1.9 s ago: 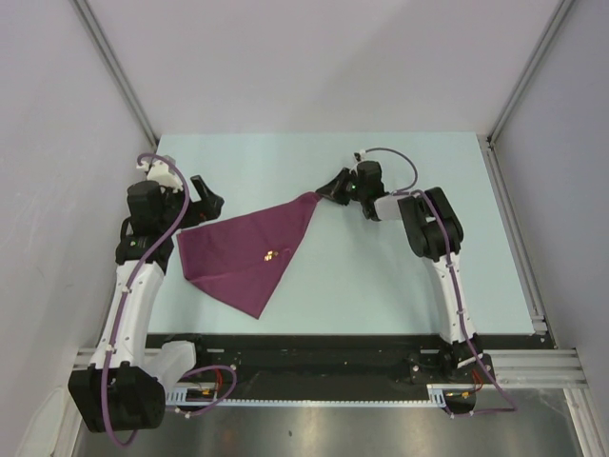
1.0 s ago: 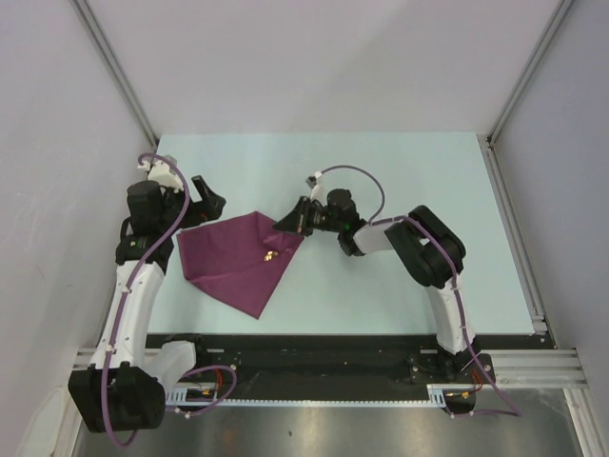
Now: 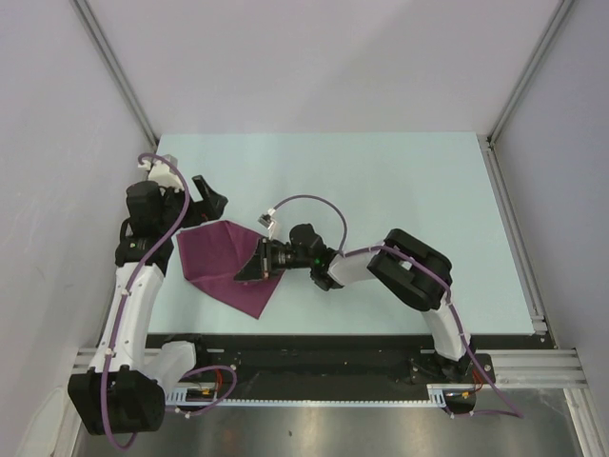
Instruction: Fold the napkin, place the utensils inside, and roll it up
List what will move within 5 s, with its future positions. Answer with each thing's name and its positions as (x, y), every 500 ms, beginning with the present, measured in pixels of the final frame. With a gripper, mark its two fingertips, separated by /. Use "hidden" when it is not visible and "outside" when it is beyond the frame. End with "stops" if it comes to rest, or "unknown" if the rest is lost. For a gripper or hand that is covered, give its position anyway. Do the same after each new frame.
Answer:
maroon cloth napkin: (230, 264) (230, 265) (232, 265) (233, 265) (233, 265) (233, 265) (235, 264) (259, 258) (302, 249) (315, 248) (315, 248)
robot's left gripper: (197, 205)/(225, 199) (199, 205)/(227, 199) (199, 205)/(227, 199) (199, 205)/(227, 199) (199, 205)/(228, 199) (200, 205)/(228, 199) (201, 205)/(229, 199) (206, 206)/(234, 200) (238, 213)/(265, 214) (254, 269)/(277, 265) (268, 282)/(284, 276)
robot's right gripper: (234, 278)/(234, 278) (239, 296)/(239, 296) (239, 301)/(247, 300) (264, 228)/(273, 224) (265, 232)/(272, 230) (256, 242)/(261, 241) (263, 240)/(263, 240) (290, 239)/(290, 239) (342, 248)/(342, 248) (349, 248)/(364, 252) (346, 250)/(361, 252)

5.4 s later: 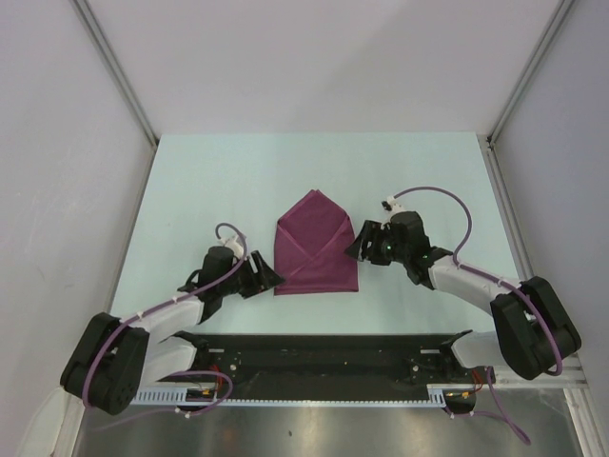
robot's left gripper: (270, 286)/(284, 280) (280, 289)/(283, 288) (283, 280)/(283, 280) (282, 283)/(282, 283) (281, 282)/(281, 282) (257, 280)/(275, 273) (248, 275)/(267, 271) (261, 279)/(280, 279) (274, 287)/(290, 288) (275, 279)/(290, 279) (284, 281)/(298, 280)
robot's right gripper: (345, 251)/(360, 254) (330, 258)/(345, 255) (306, 300)/(320, 281) (300, 294)/(310, 275) (303, 288)/(303, 287) (297, 287)/(297, 287) (295, 287)/(295, 287) (298, 282)/(298, 282) stops

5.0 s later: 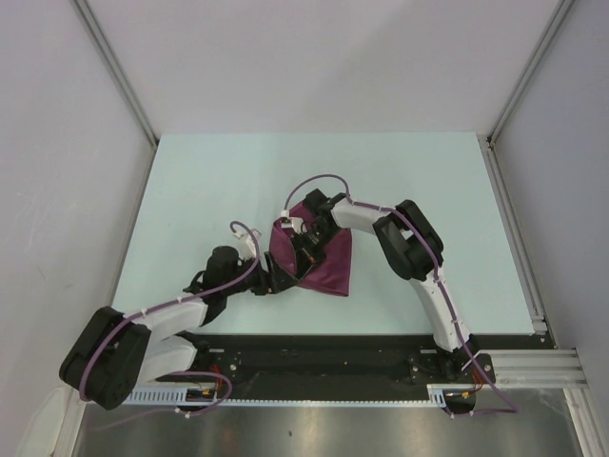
robot's left gripper: (284, 282)/(298, 280) (288, 275)/(301, 274) (284, 271)/(298, 271) (283, 271)/(296, 271) (284, 270)/(297, 269) (284, 270)/(297, 269) (283, 271)/(296, 270) (267, 270)/(288, 268) (252, 267)/(277, 265) (257, 271)/(280, 269) (263, 270)/(279, 268)
robot's right gripper: (298, 280)/(298, 280) (298, 279)/(298, 279) (297, 278)/(297, 278) (302, 269)/(308, 269) (316, 279)/(327, 269) (315, 289)/(327, 271) (318, 288)/(323, 279) (312, 290)/(312, 290) stops

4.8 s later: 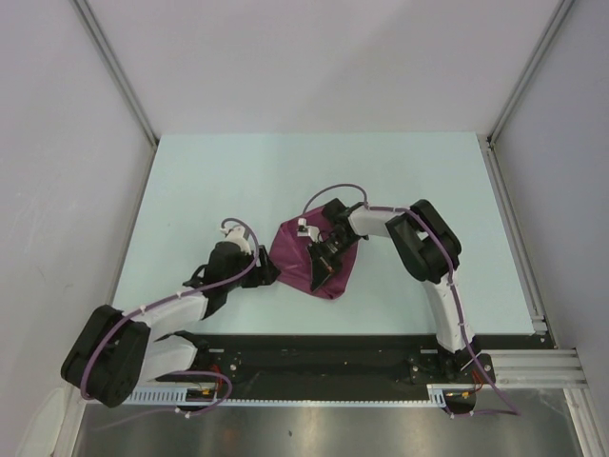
robot's left gripper: (259, 272)/(278, 270) (269, 268)/(278, 267) (274, 267)/(274, 267) stops
robot's right gripper: (313, 290)/(313, 290) (313, 289)/(313, 289) (314, 270)/(320, 269) (321, 291)/(333, 276) (321, 292)/(334, 277) (333, 281)/(334, 280) (334, 282)/(334, 282) (336, 281)/(336, 281) (318, 271)/(331, 263) (300, 260)/(312, 253) (292, 261)/(303, 255)

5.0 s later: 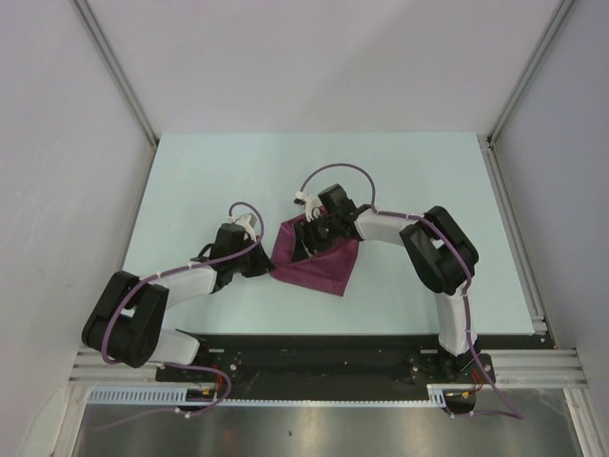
robot's right gripper: (292, 261)/(303, 255) (289, 267)/(298, 261) (288, 272)/(294, 267) (302, 255)/(313, 246) (286, 281)/(296, 264) (295, 282)/(306, 267) (294, 281)/(305, 266) (285, 271)/(297, 254) (283, 275)/(294, 258) (280, 281)/(289, 264) (281, 279)/(292, 261)

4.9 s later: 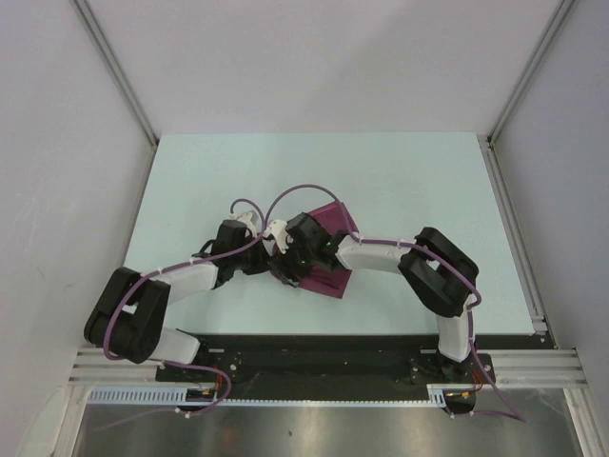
robot's right gripper: (283, 281)/(293, 264) (287, 286)/(298, 268) (290, 283)/(303, 266) (293, 281)/(303, 267) (293, 282)/(301, 271) (293, 281)/(303, 266) (297, 276)/(302, 269) (298, 275)/(299, 273) (297, 275)/(298, 273) (297, 274)/(299, 272) (294, 278)/(304, 266)

